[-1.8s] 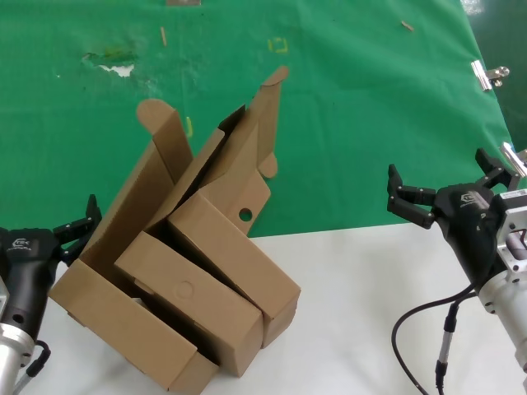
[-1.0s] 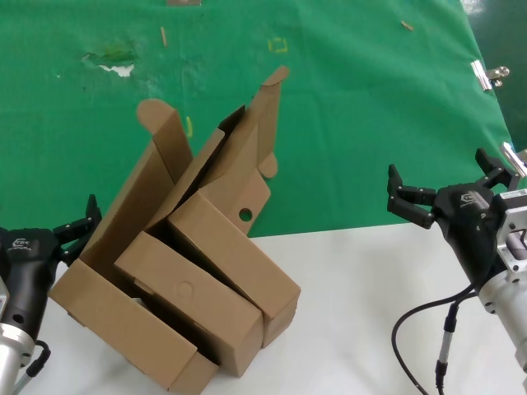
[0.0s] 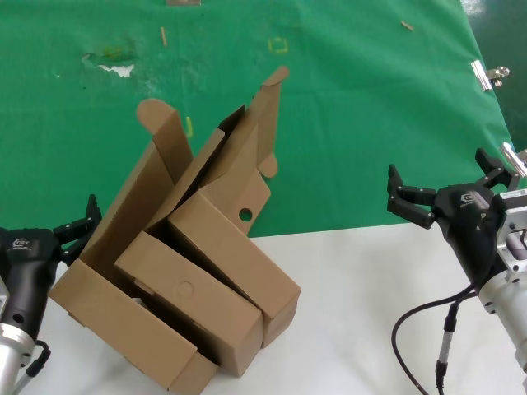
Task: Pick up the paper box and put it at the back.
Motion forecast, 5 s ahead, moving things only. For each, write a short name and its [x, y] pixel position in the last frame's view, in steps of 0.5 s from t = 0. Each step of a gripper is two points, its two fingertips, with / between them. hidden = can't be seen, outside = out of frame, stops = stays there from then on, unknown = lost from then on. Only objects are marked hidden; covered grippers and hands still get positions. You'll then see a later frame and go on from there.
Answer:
brown cardboard box with open lid: [237, 221] [237, 221] [237, 221] [237, 221] [237, 221] [237, 221] [236, 218] [261, 205] [328, 181] [430, 121] [426, 120]
robot's left gripper: outside/[89, 200] outside/[89, 200] outside/[86, 199] [10, 194]/[75, 193] [26, 190]/[62, 190] [40, 188]/[50, 188] stops
robot's right gripper: [393, 169]/[480, 152] [393, 169]/[480, 152] [352, 183]/[433, 129] [366, 253]/[398, 167] [325, 346]/[326, 257] [301, 366]/[297, 283] [283, 350]/[280, 292] [274, 323]/[275, 291] [285, 279]/[286, 270] [396, 218]/[397, 213] [438, 239]/[437, 235]

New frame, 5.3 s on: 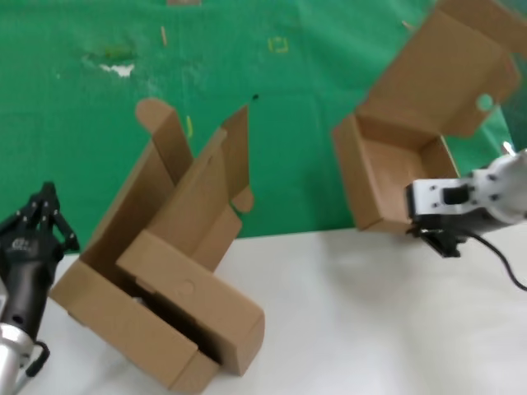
brown cardboard box with open lid: [423, 120] [367, 135] [367, 130] stops
robot's left gripper: [42, 188]/[48, 188] [42, 188]/[48, 188] [42, 188]/[48, 188] [42, 188]/[48, 188] [42, 188]/[48, 188] [42, 188]/[48, 188] [40, 188]/[49, 188] [33, 189]/[56, 189] [12, 194]/[74, 193] outside/[85, 198] outside/[89, 200]
robot's right gripper: [412, 235]/[411, 230] [386, 232]/[386, 228] [370, 219]/[369, 216] [367, 217]/[366, 212] [370, 218]/[369, 202] [368, 184]/[370, 141] [326, 199]/[335, 129] [276, 199]/[303, 117] [263, 177]/[313, 103] [296, 156]/[368, 102] [366, 161]/[450, 136]

